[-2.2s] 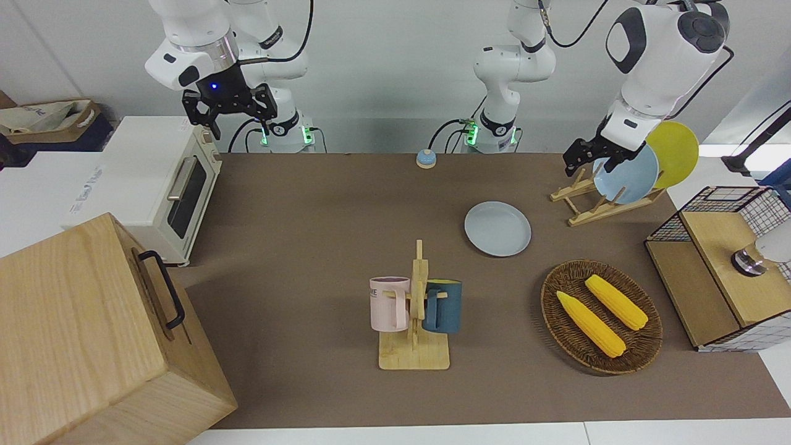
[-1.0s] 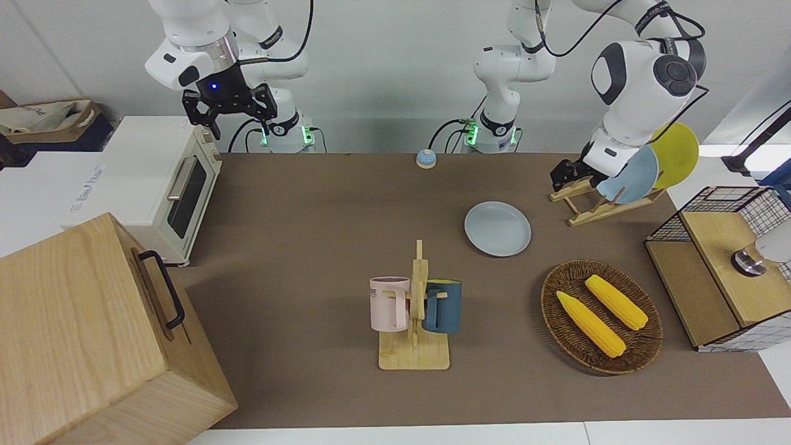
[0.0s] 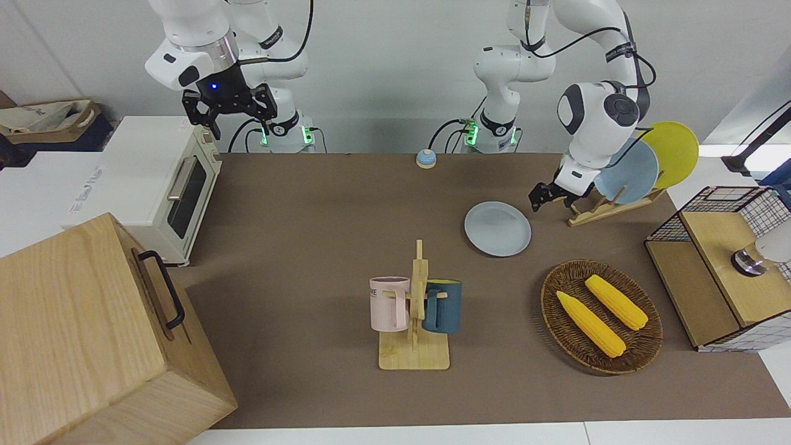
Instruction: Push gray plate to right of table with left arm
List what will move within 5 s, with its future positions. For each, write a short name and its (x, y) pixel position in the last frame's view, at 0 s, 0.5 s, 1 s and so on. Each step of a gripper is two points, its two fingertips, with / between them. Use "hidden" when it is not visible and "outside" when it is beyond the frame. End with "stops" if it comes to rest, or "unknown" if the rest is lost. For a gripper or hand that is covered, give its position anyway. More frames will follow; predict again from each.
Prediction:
gray plate: (498, 229) (498, 229) (498, 229) (498, 229) (499, 229) (495, 231) (472, 234) (447, 236) (414, 238) (380, 240) (353, 240)
robot's left gripper: (535, 209)/(565, 204) (527, 217)/(555, 213) (522, 220)/(549, 216) (516, 227)/(538, 222) (526, 226)/(527, 226) (523, 226)/(525, 226) (500, 225)/(500, 225) (473, 227)/(474, 226) (440, 228)/(441, 227) (406, 226)/(406, 226) (377, 228)/(378, 228)

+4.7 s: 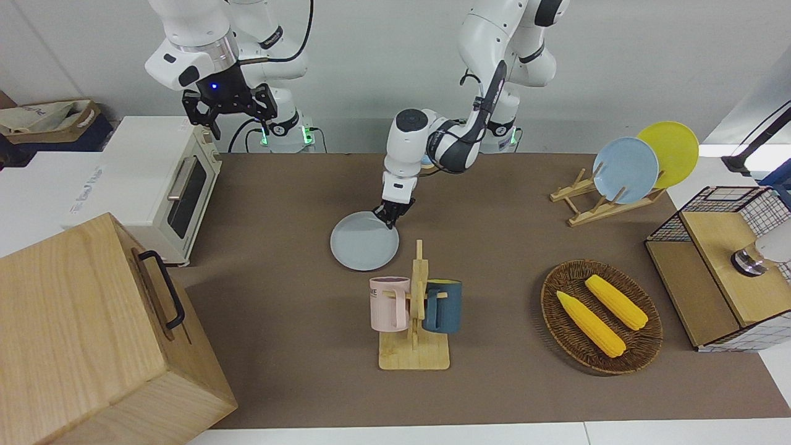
gray plate: (365, 241) (342, 238) (326, 234) (315, 233) stops
robot's left gripper: (390, 227)/(391, 226) (367, 226)/(368, 226) (352, 222)/(353, 221) (342, 222)/(343, 221) (336, 228)/(348, 224) (338, 233)/(365, 222) (362, 236)/(392, 224) (408, 217)/(441, 205) (459, 198)/(496, 190) (510, 186)/(547, 176) (549, 175)/(588, 171)

